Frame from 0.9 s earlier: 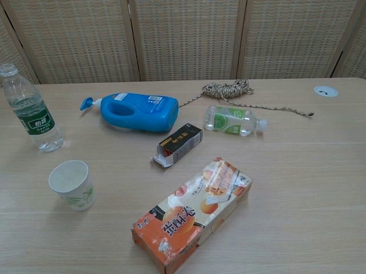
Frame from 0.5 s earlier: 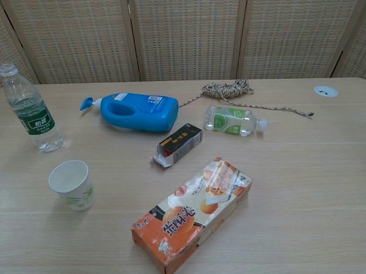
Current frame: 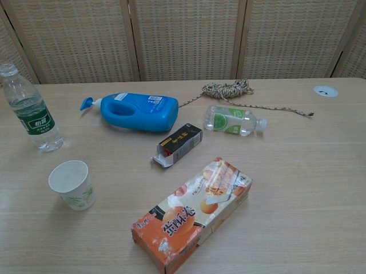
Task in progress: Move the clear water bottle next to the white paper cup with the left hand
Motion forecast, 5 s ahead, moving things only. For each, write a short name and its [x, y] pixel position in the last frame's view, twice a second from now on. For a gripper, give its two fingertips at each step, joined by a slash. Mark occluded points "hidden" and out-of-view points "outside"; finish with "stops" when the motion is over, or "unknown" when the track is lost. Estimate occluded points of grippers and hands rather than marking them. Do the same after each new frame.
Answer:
clear water bottle with dark green label: [32, 111] [32, 111] [32, 111] [34, 111] [35, 107] [30, 97] [9, 87] [2, 108] [7, 136] [11, 146] [14, 149]
left gripper: outside outside [48, 122]/[27, 94] [51, 118]/[36, 98] [53, 111]/[46, 99] [49, 101]/[46, 91] [20, 100]/[26, 85] [3, 129]/[10, 115] [2, 157]/[18, 139] [7, 167]/[25, 141] [12, 168]/[30, 141]

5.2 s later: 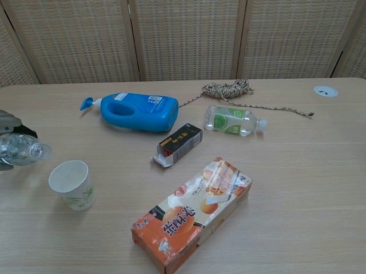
clear water bottle with dark green label: [15, 149] [17, 146] [18, 145] [18, 136] [16, 123] [32, 112] [55, 102] [63, 114] [61, 120] stops
left gripper: [13, 167]/[31, 142] [13, 163]/[32, 138] [13, 160]/[33, 136] [17, 152]/[34, 130] [21, 142]/[35, 121] [43, 127]/[51, 111] [72, 110]/[74, 99] [79, 120]/[81, 110] [76, 132]/[79, 104] [53, 128]/[54, 86] [1, 121]/[7, 66]

